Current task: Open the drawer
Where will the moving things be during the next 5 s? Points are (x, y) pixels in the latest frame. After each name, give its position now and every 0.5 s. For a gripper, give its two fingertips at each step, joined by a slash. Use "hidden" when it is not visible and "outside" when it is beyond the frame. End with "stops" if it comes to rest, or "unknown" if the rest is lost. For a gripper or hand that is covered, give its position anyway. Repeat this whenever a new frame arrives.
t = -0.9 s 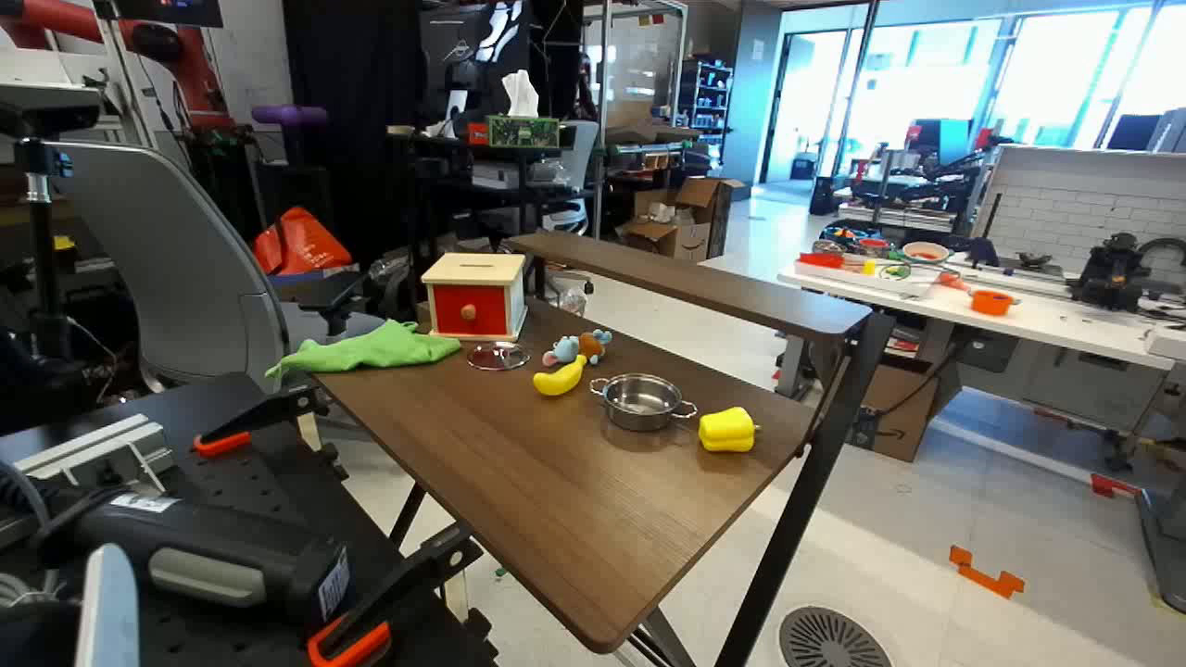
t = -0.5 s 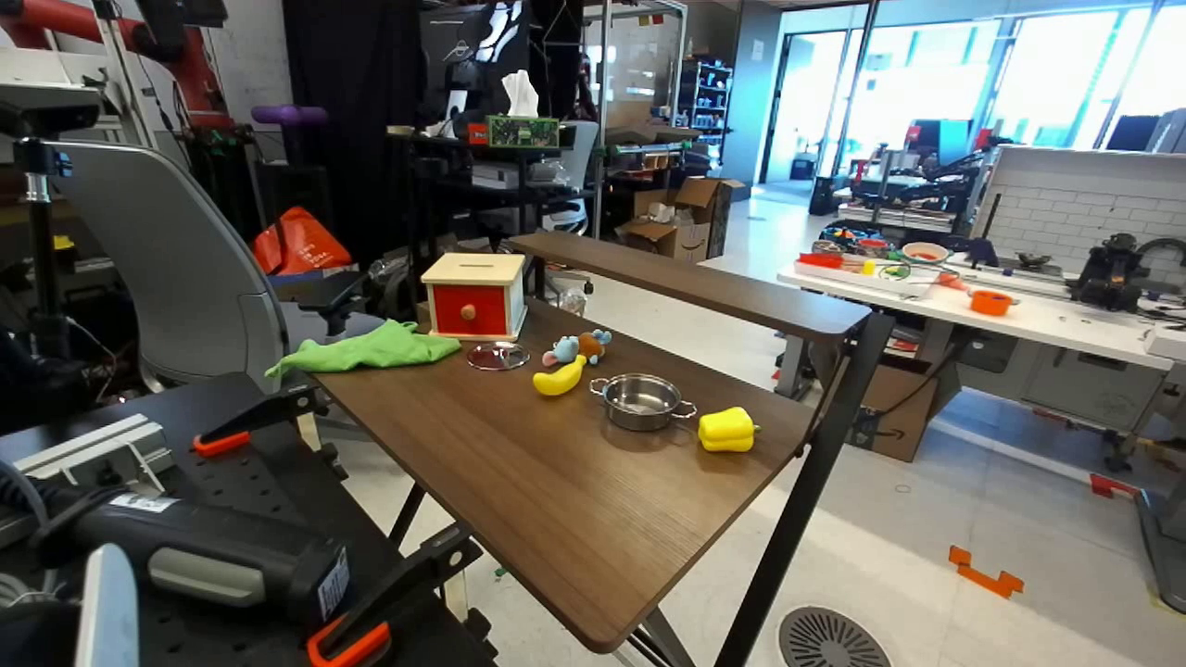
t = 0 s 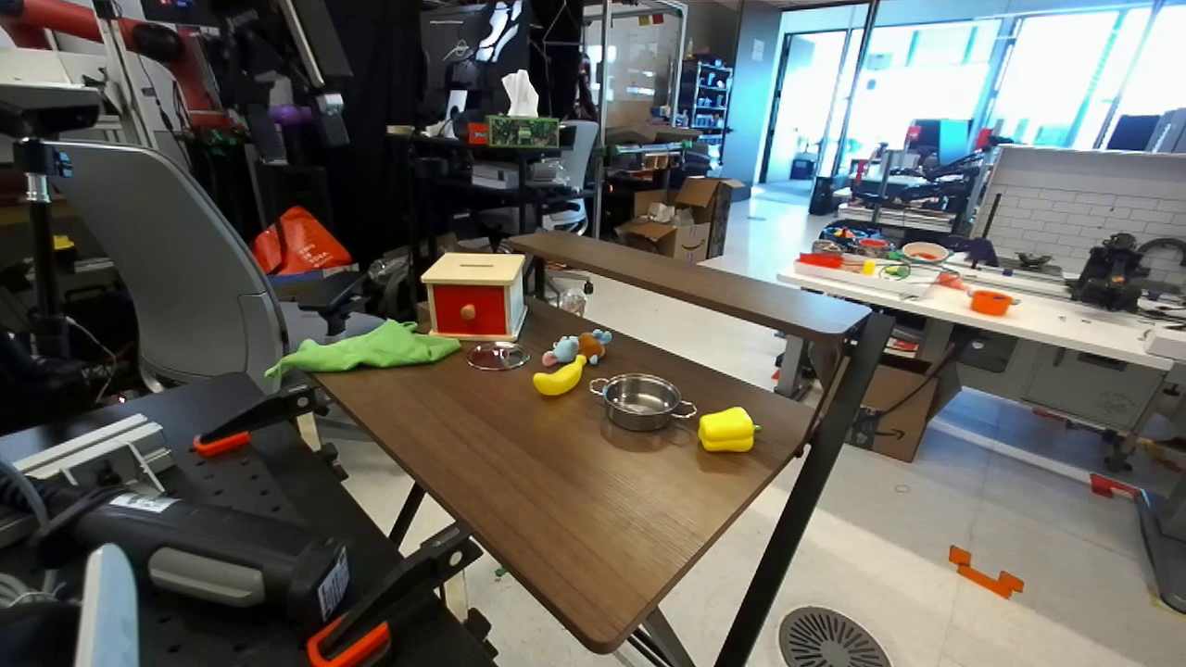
gripper: (338, 143)/(280, 154) (449, 222)/(389, 227) (477, 292)/(425, 291) (488, 318)/(439, 316) (482, 328)/(450, 326) (470, 332)/(467, 332) (478, 337)/(457, 337) (487, 314)/(437, 319) (493, 306)/(441, 311) (486, 316)/(447, 319) (475, 318)/(463, 319)

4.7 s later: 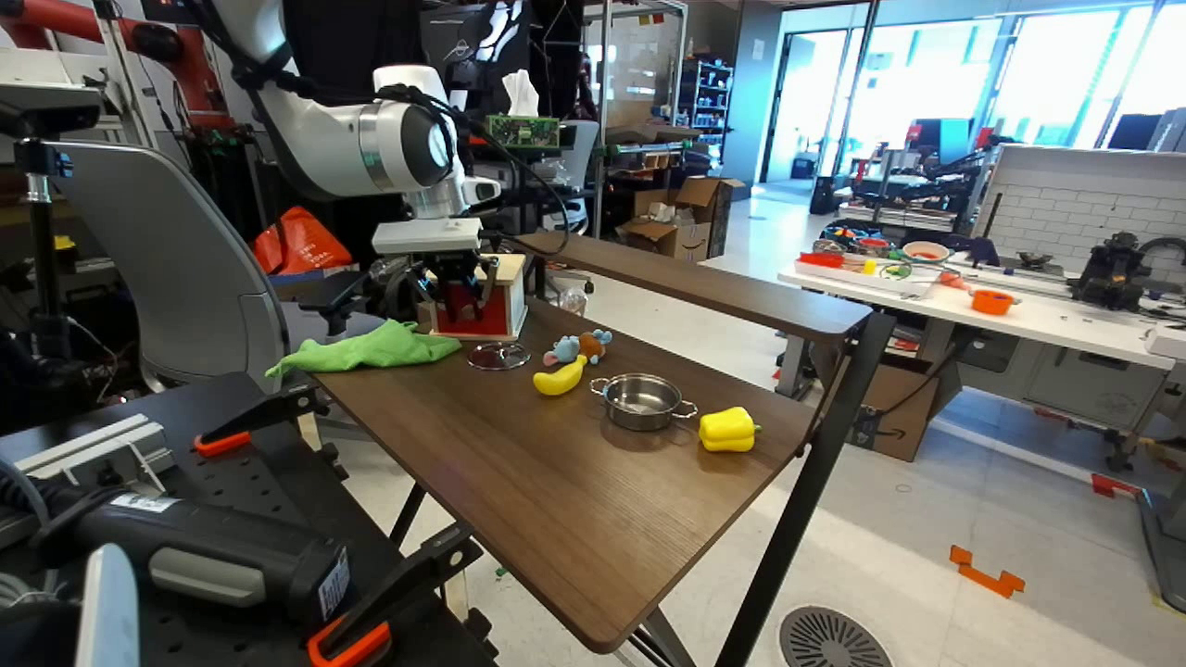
gripper: (481, 317)/(456, 319) (470, 324)/(470, 324) (485, 327)/(470, 328) (495, 319)/(451, 322) (483, 319)/(460, 320) (479, 319)/(465, 320) (479, 321)/(464, 322) (475, 326)/(460, 327) (471, 334)/(455, 335) (468, 337)/(453, 338) (465, 343)/(449, 343)

